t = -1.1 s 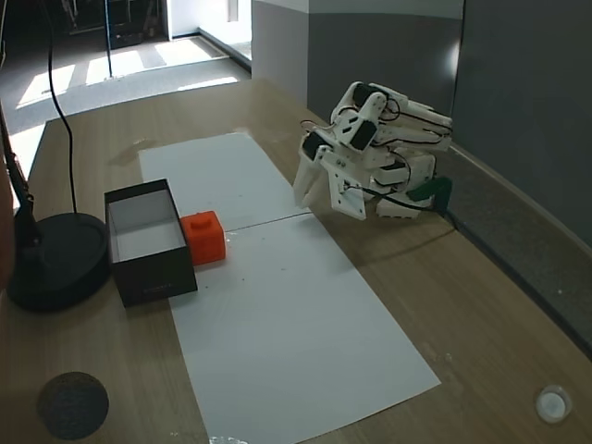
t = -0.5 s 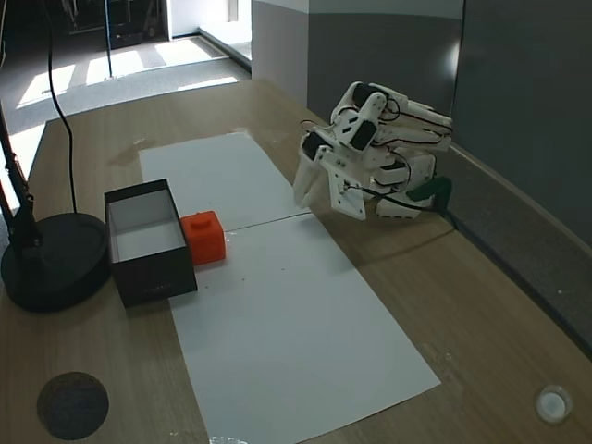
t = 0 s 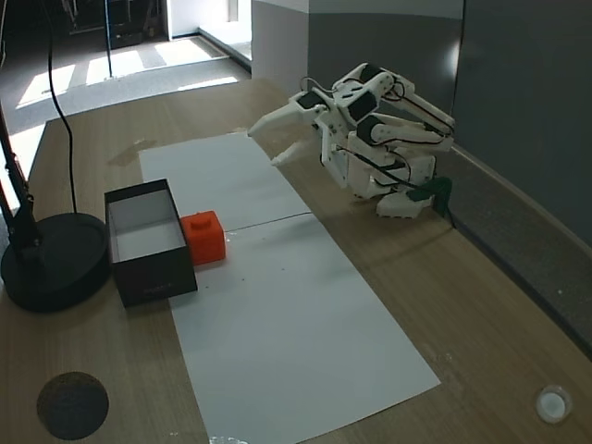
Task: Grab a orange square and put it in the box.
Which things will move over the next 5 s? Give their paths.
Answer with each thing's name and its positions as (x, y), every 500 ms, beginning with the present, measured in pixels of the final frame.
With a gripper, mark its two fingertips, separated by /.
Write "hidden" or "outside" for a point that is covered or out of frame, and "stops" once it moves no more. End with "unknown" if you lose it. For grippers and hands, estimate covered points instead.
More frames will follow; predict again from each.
orange block: (203, 238) (203, 238) (203, 238) (205, 237) (211, 234) (180, 137) (156, 166) (146, 231) (143, 254) stops
white robot gripper: (249, 134)/(272, 164) (226, 161)/(266, 180) (198, 207)/(248, 210) (178, 216)/(228, 218) (189, 226)/(224, 224) (167, 116)/(198, 122) (142, 142)/(173, 148) (148, 160)/(178, 164) (224, 100)/(240, 104) (282, 78)/(285, 83) (260, 147)/(264, 153)

